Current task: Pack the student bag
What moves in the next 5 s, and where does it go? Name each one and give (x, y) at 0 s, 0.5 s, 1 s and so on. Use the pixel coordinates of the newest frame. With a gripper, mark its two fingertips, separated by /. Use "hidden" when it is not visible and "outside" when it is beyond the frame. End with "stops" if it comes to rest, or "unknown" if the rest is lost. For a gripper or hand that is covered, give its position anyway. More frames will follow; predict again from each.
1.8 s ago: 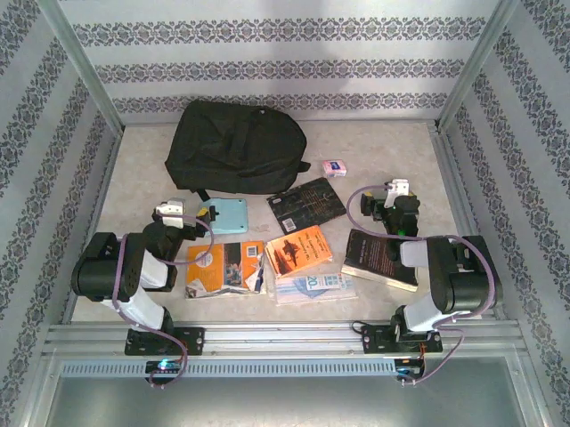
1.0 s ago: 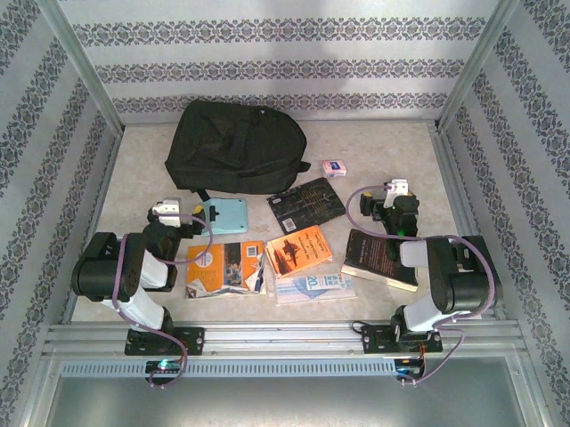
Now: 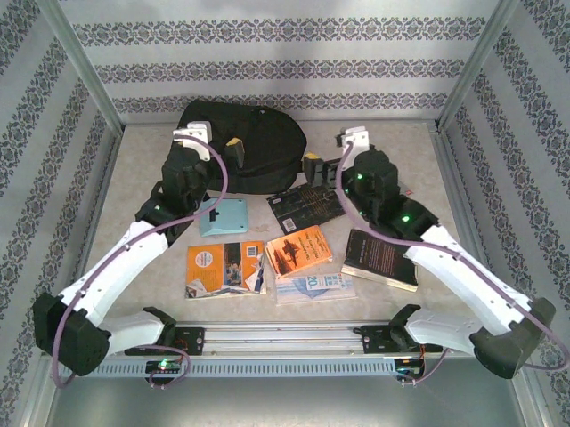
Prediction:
black backpack: (235, 149) (235, 149) (235, 149) (235, 149) (251, 168) (259, 184) (256, 196) (253, 207) (253, 209) (255, 201) (270, 197)
robot's left gripper: (198, 141)/(235, 142) (271, 139)/(300, 146) (298, 156)/(313, 167) (298, 157)/(299, 158) (294, 139)/(295, 140) (291, 217)/(291, 218) (276, 250)/(274, 271) (266, 214)/(282, 231) (200, 217)/(220, 210) (200, 236)/(215, 224) (208, 183)/(224, 173)
robot's right gripper: (311, 154)/(349, 147) (336, 169)/(364, 178) (337, 182)/(364, 192) (343, 181)/(368, 189) (354, 183)/(381, 193) (359, 186)/(388, 197) (328, 192)/(353, 201) (306, 175)/(324, 181) (296, 181)/(298, 182) (298, 169)/(298, 169) (321, 181)/(321, 181)

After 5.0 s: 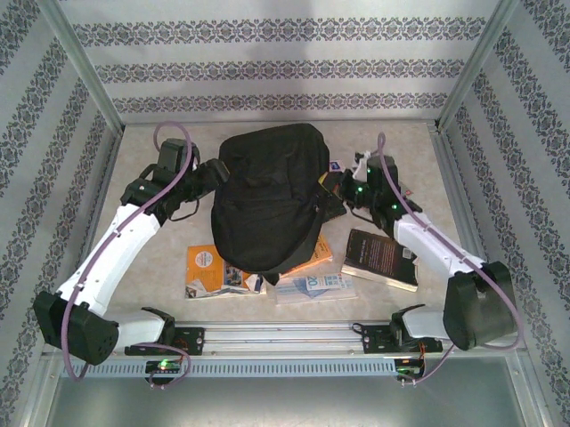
robot's left gripper: (207, 183)/(224, 173) (278, 219)/(291, 219) (286, 221)/(301, 219) (290, 222)/(298, 215) (296, 212)/(296, 211) (284, 208)/(284, 208) (281, 216)/(281, 215) (277, 230)/(278, 230) (272, 240)/(272, 240) (285, 225)/(286, 225) (289, 216)/(290, 215)
robot's right gripper: (320, 180)/(320, 180) (318, 188)/(318, 188) (316, 186)/(316, 186) (310, 185)/(310, 185) (308, 184)/(308, 184) (311, 185)/(311, 185) (315, 192)/(315, 192) (316, 192)/(316, 192) (320, 187)/(320, 187) (324, 184)/(340, 196) (308, 203)/(323, 217)

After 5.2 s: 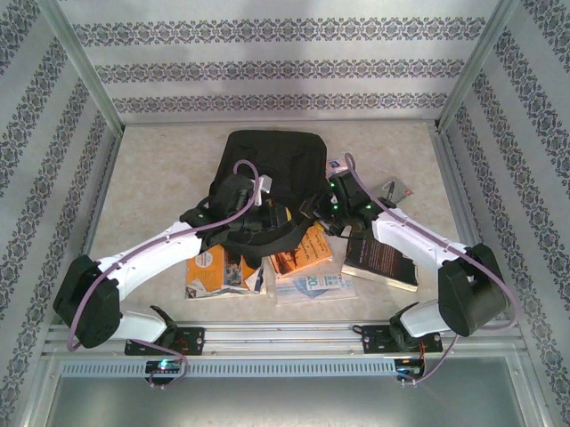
robot's left gripper: (289, 217)/(289, 216) (285, 222)/(285, 222) (284, 221)/(287, 220) (285, 220)/(287, 219) (280, 221)/(289, 218) (284, 221)/(284, 221) (275, 220)/(276, 220) (277, 227)/(290, 220) (291, 220)/(294, 218) (286, 223)/(286, 222) (278, 214)/(279, 214)
robot's right gripper: (304, 212)/(315, 222) (295, 218)/(299, 222) (288, 221)/(292, 224) (287, 221)/(289, 224) (286, 222)/(288, 223) (287, 224)/(288, 224) (292, 223)/(293, 224) (293, 223)/(293, 223) (293, 222)/(293, 222) (300, 219)/(301, 220) (303, 219)/(304, 219)

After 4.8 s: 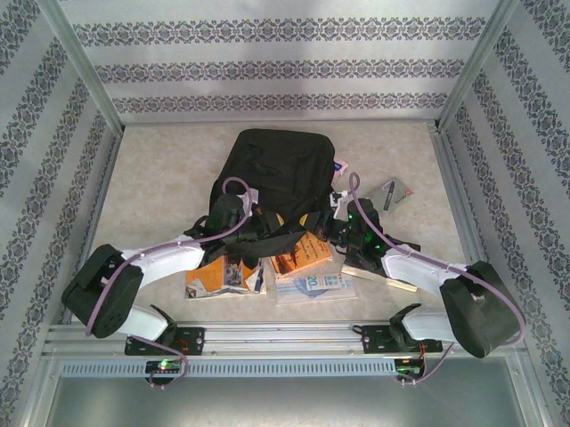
black backpack: (273, 190) (279, 188) (284, 186) (287, 183) (289, 182) (294, 183) (300, 184) (300, 183) (300, 181) stops
robot's left gripper: (282, 222)/(282, 221) (274, 215)/(275, 215) (265, 219)/(266, 219) (251, 221)/(251, 221) (258, 212)/(258, 212) (281, 209)/(281, 208) (290, 213)/(291, 213) (283, 215)/(283, 215) (268, 215)/(269, 215) (262, 210)/(263, 209) (267, 194)/(268, 194)
robot's right gripper: (302, 220)/(302, 220) (305, 218)/(306, 218) (313, 216)/(314, 217) (321, 212)/(322, 213) (320, 203)/(334, 209) (321, 209)/(338, 224) (310, 219)/(321, 235) (323, 231)/(323, 232) (327, 229)/(327, 229) (325, 226)/(325, 226) (319, 223)/(319, 223)

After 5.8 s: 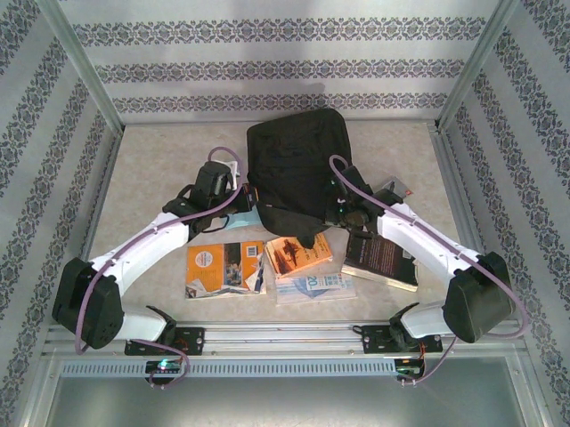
black backpack: (300, 173) (297, 174) (307, 175) (308, 179) (308, 180) (309, 180) (309, 180) (310, 178) (304, 172) (266, 163) (198, 163)
robot's left gripper: (254, 194)/(255, 194) (267, 195)/(267, 195) (295, 194)/(296, 194) (311, 209)/(311, 208) (299, 210)/(299, 210) (284, 205)/(284, 204) (271, 198)/(271, 198) (257, 186)/(258, 186) (250, 176)/(250, 176) (213, 153)/(214, 153) (191, 172)/(191, 171)
robot's right gripper: (332, 217)/(333, 217) (335, 203)/(349, 209) (326, 209)/(337, 222) (324, 217)/(333, 229) (326, 225)/(326, 225) (327, 225)/(327, 225) (329, 223)/(329, 223) (332, 224)/(332, 224) (328, 211)/(328, 211) (284, 166)/(284, 166) (250, 171)/(269, 170)

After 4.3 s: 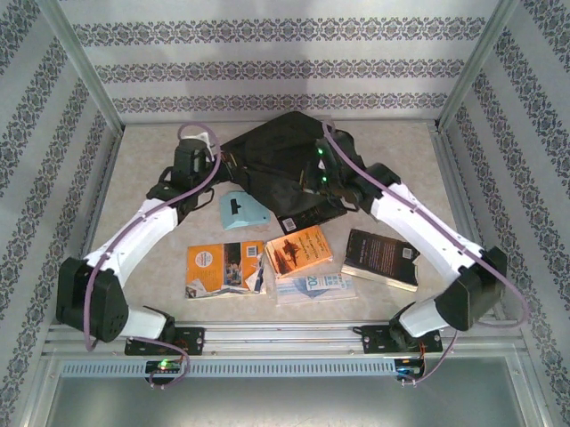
black backpack: (293, 164) (225, 163) (199, 163) stops
grey pencil case: hidden (386, 198) (386, 198) (386, 198) (386, 198) (386, 198) (386, 198) (386, 198) (376, 191) (364, 181) (352, 171)
robot's left gripper: (231, 160)/(231, 160) (190, 162)/(190, 162) (194, 176)/(195, 175) (182, 179)/(197, 167) (228, 217)/(245, 215) (232, 210)/(253, 211) (229, 208)/(251, 210) (228, 207)/(249, 209) (227, 207)/(248, 208) (225, 206)/(246, 207) (227, 204)/(248, 203)
robot's right gripper: (307, 180)/(307, 180) (258, 163)/(264, 164) (253, 173)/(274, 169) (287, 204)/(309, 198) (311, 222)/(337, 219) (367, 188)/(390, 209) (375, 182)/(393, 204) (375, 188)/(394, 209) (373, 194)/(391, 214) (373, 196)/(389, 214) (351, 178)/(372, 189)

